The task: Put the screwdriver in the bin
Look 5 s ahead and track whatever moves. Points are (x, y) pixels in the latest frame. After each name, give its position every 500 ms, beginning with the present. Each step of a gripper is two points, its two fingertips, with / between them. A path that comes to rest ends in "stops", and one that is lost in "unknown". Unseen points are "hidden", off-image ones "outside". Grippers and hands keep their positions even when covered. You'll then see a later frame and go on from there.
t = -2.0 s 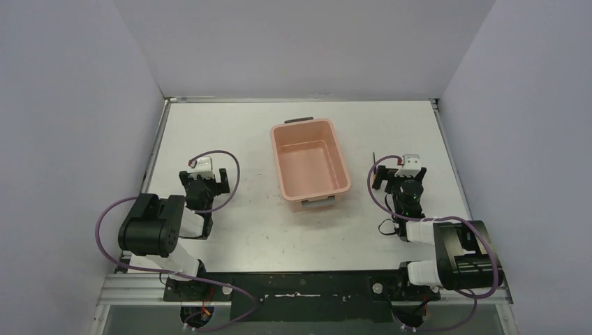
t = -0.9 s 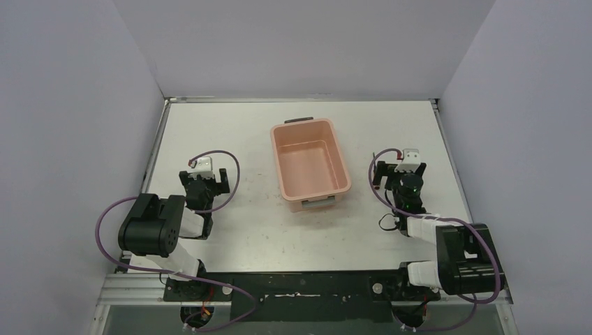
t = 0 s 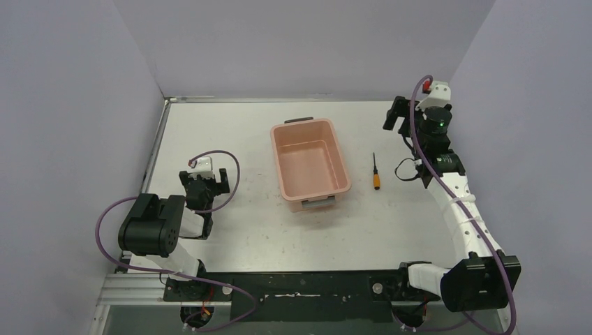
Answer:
orange-handled screwdriver: (376, 172) (376, 172) (376, 172) (376, 172) (376, 172) (380, 172) (391, 139) (390, 131) (361, 131) (327, 135) (315, 144)
right gripper: (388, 128)/(436, 130) (387, 132)/(435, 134) (377, 148)/(419, 149) (370, 166)/(405, 167) (372, 174)/(394, 175) (378, 175)/(384, 175) (388, 146)/(394, 146) (387, 141)/(394, 141) (359, 141)/(366, 141) (326, 146)/(332, 146) (315, 155)/(321, 155)

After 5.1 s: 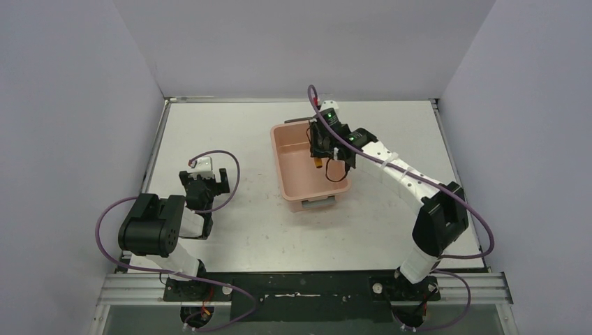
orange-handled screwdriver: (314, 145) (312, 168) (311, 176) stops
right gripper: (314, 155)/(320, 155) (309, 174)/(317, 173) (305, 179)/(319, 178) (298, 173)/(326, 171) (299, 157)/(338, 155) (311, 146)/(353, 144) (357, 135)/(402, 135) (383, 136)/(428, 136) stops

